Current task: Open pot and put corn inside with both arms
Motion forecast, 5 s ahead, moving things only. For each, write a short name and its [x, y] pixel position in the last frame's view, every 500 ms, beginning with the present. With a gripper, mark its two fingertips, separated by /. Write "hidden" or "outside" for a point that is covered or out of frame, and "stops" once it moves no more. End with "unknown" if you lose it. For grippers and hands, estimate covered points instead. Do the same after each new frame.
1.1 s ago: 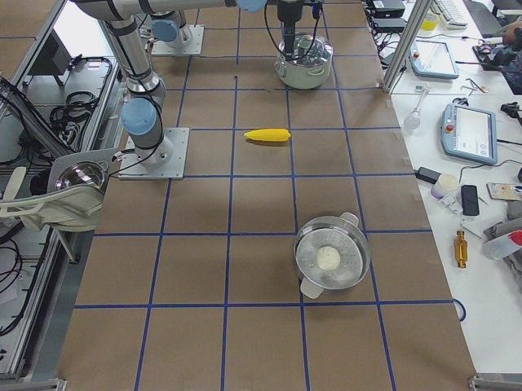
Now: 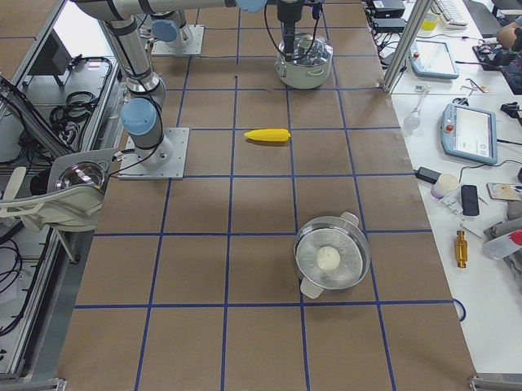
yellow corn cob: [268, 135] [268, 135] [268, 135] [268, 135] [268, 135] [268, 135] [268, 135] [271, 132] [283, 120] [296, 109] [305, 75]
glass pot lid: [305, 48] [305, 48] [305, 48] [305, 48] [305, 48] [305, 48] [305, 48] [305, 44] [304, 27] [303, 11] [294, 12]
left gripper: [289, 60]/[289, 54] [288, 61]/[288, 54] [286, 73]/[286, 66] [284, 87]/[284, 79] [282, 100]/[282, 93] [277, 116]/[277, 107] [273, 132]/[273, 122] [272, 140]/[272, 130] [286, 127]/[286, 118] [300, 114]/[300, 106] [308, 80]/[308, 73]
right gripper: outside outside outside outside [313, 41]/[313, 34] [312, 42]/[312, 36] [311, 44]/[311, 38] [310, 41]/[310, 35] [308, 23]/[308, 18] [307, 6]/[307, 2] [297, 9]/[297, 4]

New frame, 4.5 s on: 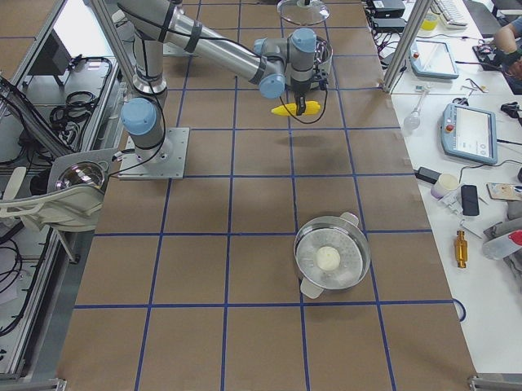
yellow corn cob: [296, 108] [305, 75] [309, 49] [306, 48] [306, 53] [306, 58] stops
glass pot lid: [303, 11] [293, 13] [287, 17] [286, 23] stops
left gripper: [300, 114]/[300, 106] [308, 80]/[308, 72] [312, 54]/[312, 47] [308, 52]/[308, 45] [306, 55]/[307, 48] [306, 49]/[307, 42] [305, 41]/[305, 34] [298, 37]/[298, 31] [292, 40]/[292, 33] [288, 43]/[288, 37] [284, 47]/[284, 40]
right gripper: [307, 6]/[307, 2] [297, 9]/[297, 4] [289, 14]/[289, 9] [288, 21]/[288, 16] [288, 23]/[288, 18] [288, 20]/[288, 14] outside outside outside outside outside

